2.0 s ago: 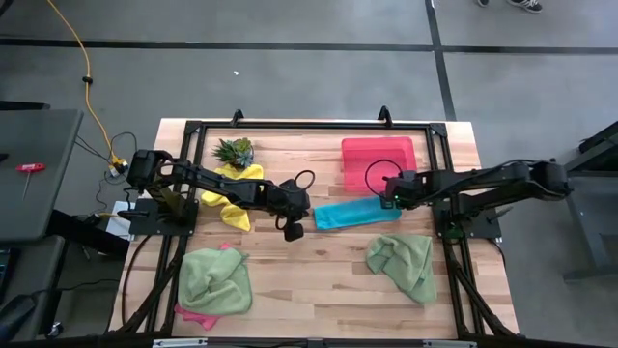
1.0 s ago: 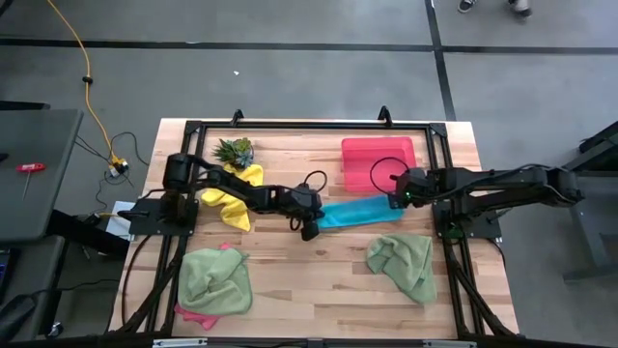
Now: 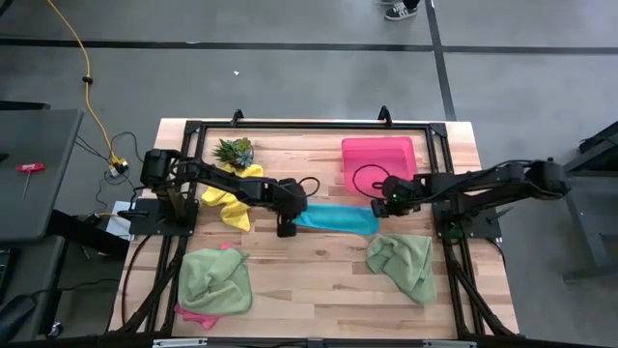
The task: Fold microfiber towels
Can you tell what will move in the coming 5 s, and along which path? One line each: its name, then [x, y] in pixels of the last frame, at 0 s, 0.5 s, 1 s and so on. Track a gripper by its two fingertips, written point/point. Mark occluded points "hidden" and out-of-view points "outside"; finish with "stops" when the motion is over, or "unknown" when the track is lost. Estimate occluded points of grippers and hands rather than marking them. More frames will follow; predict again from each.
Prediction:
blue microfiber towel: [335, 217] [338, 217] [344, 216] [358, 214] [352, 213] [340, 215] [333, 215] stops
robot's left gripper: [299, 214]/[299, 214] [301, 218]/[301, 218] [302, 216]/[302, 216] [316, 216]/[316, 216] [305, 208]/[305, 208] [304, 215]/[304, 215] stops
robot's right gripper: [376, 215]/[385, 214] [369, 219]/[379, 218] [375, 215]/[376, 215] [398, 212]/[398, 212] [386, 209]/[386, 209] [368, 214]/[368, 214] [350, 209]/[350, 209] [332, 212]/[332, 212] [327, 210]/[327, 210] [322, 210]/[326, 210] [318, 210]/[324, 210]

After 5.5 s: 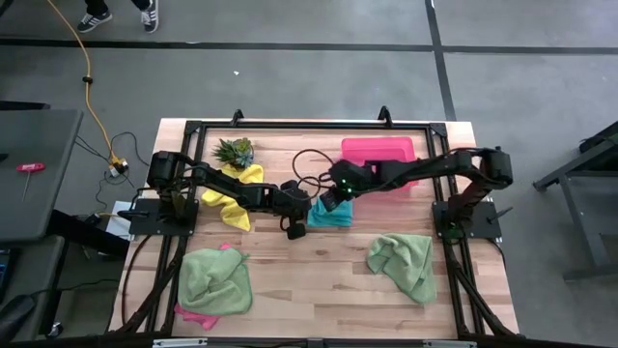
robot's right gripper: [327, 195]/[327, 195] [324, 191]/[329, 187] [323, 197]/[327, 193] [317, 209]/[321, 204] [343, 187]/[348, 181] [360, 209]/[364, 209] [356, 207]/[360, 208] [343, 211]/[344, 211] [343, 206]/[343, 206] [333, 207]/[333, 207] [329, 211]/[329, 211]

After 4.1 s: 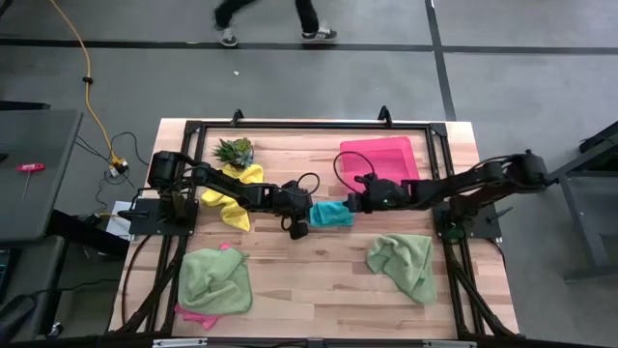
robot's right gripper: [343, 204]/[343, 204] [329, 208]/[329, 208] [329, 213]/[329, 213] [318, 210]/[318, 210] [350, 208]/[350, 208] [354, 212]/[361, 212] [341, 217]/[350, 215] [338, 219]/[347, 216] [349, 211]/[358, 209] [343, 214]/[353, 213] [342, 213]/[351, 213]

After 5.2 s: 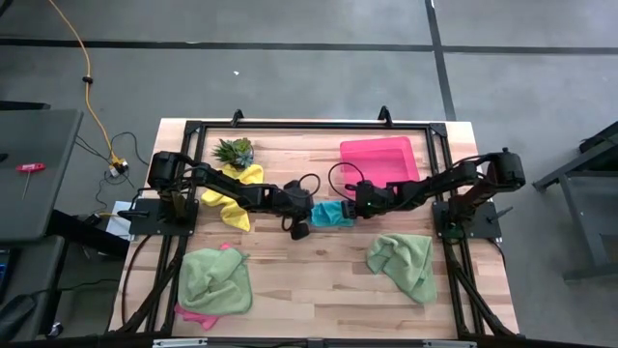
robot's left gripper: [312, 214]/[312, 214] [306, 215]/[306, 215] [296, 210]/[296, 210] [299, 198]/[299, 198] [300, 201]/[300, 201] [302, 201]/[302, 201] [314, 216]/[314, 216] [320, 222]/[320, 222] [317, 216]/[316, 224] [322, 215]/[318, 225] [324, 212]/[320, 221]
robot's right gripper: [343, 214]/[350, 213] [341, 217]/[349, 216] [348, 216]/[357, 213] [352, 213]/[361, 209] stops

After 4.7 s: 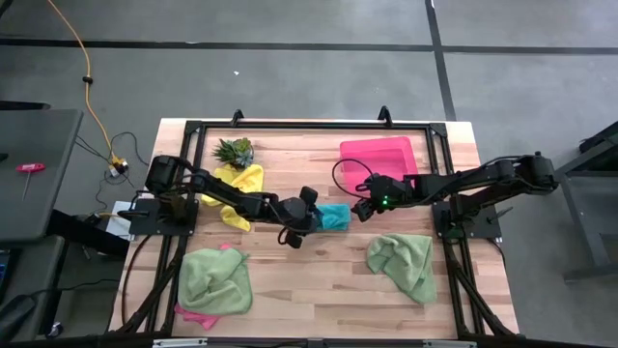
robot's left gripper: [323, 214]/[320, 224] [328, 214]/[325, 223] [329, 210]/[327, 216] [329, 207]/[329, 208] [319, 210]/[319, 210] [317, 210]/[317, 212] [315, 207]/[312, 213] [312, 195]/[309, 205] [305, 199]/[308, 205] [309, 203]/[312, 208] [312, 213]/[314, 218]

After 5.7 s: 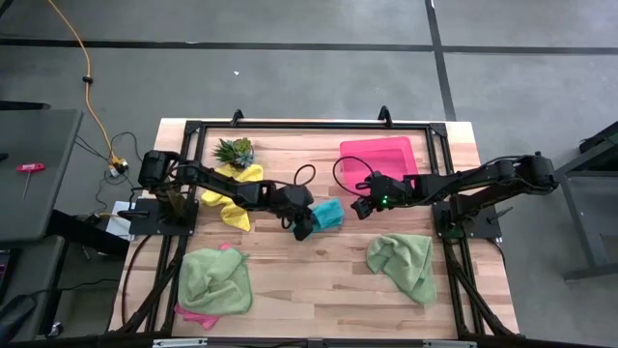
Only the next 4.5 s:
blue microfiber towel: [318, 217] [319, 217] [319, 218] [317, 218] [315, 219] [312, 220] [307, 220] stops
robot's left gripper: [313, 214]/[316, 222] [320, 210]/[323, 217] [321, 216]/[324, 225] [322, 212]/[323, 213] [319, 212]/[320, 212] [310, 217]/[310, 217] [299, 222]/[299, 222] [293, 218]/[294, 219] [285, 211]/[290, 216] [290, 191]/[296, 200]

